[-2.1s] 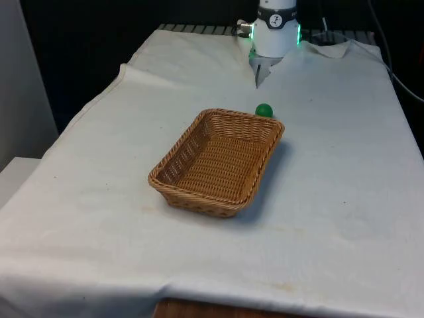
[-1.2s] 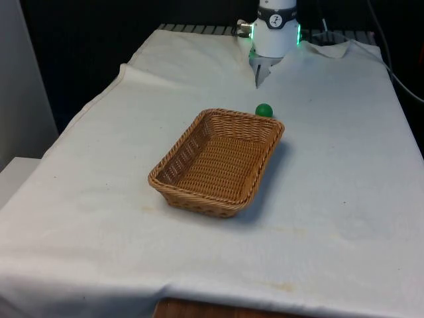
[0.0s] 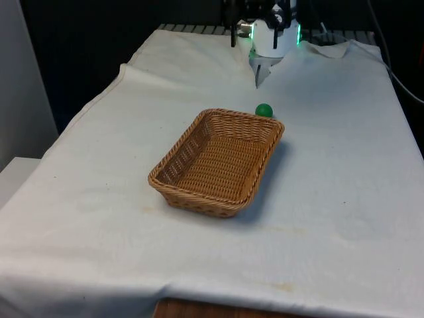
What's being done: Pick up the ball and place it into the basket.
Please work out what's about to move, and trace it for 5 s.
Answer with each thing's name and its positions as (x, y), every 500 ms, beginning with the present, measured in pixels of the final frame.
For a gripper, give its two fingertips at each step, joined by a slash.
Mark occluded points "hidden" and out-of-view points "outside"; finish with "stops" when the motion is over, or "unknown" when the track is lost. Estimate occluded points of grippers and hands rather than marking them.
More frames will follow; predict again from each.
green ball: (264, 112) (264, 112) (264, 112) (264, 112) (264, 112) (263, 112) (262, 112) (259, 109) (262, 95) (264, 78) (263, 61)
black robot gripper: (233, 46)/(275, 48) (242, 68)/(282, 71) (247, 83)/(287, 86) (249, 95)/(288, 99) (243, 100)/(281, 105) (243, 106)/(277, 111) (244, 114)/(272, 118) (248, 112)/(269, 115) (250, 99)/(272, 101) (252, 82)/(275, 84) (251, 67)/(275, 68)

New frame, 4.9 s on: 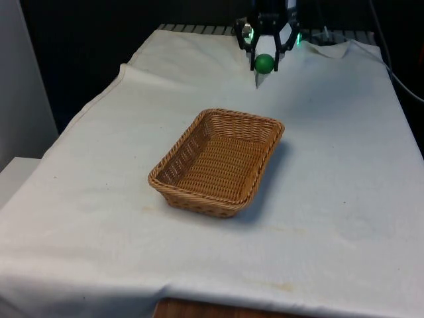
green ball: (264, 64) (257, 62) (249, 68) (238, 84) (230, 111) (229, 138) (232, 152) (235, 158) (239, 160) (243, 162) (245, 163)
black robot gripper: (252, 70)/(276, 71) (244, 68)/(270, 69) (235, 75)/(262, 76) (224, 90)/(251, 91) (216, 118)/(243, 119) (216, 144)/(242, 145) (217, 154)/(245, 155) (215, 147)/(250, 148) (216, 128)/(256, 128) (216, 109)/(263, 108) (224, 90)/(272, 89)

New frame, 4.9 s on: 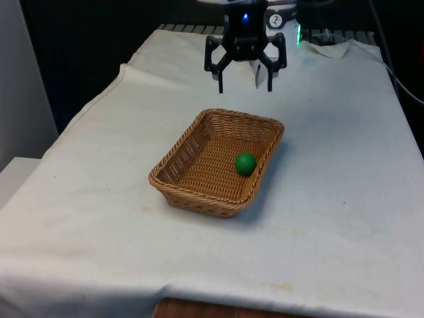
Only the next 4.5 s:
black robot gripper: (221, 92)/(270, 91) (234, 83)/(282, 79) (242, 76)/(289, 70) (246, 74)/(291, 67) (246, 67)/(292, 61) (244, 61)/(290, 56) (242, 59)/(288, 55) (242, 50)/(288, 47) (240, 38)/(287, 34) (238, 29)/(284, 25)

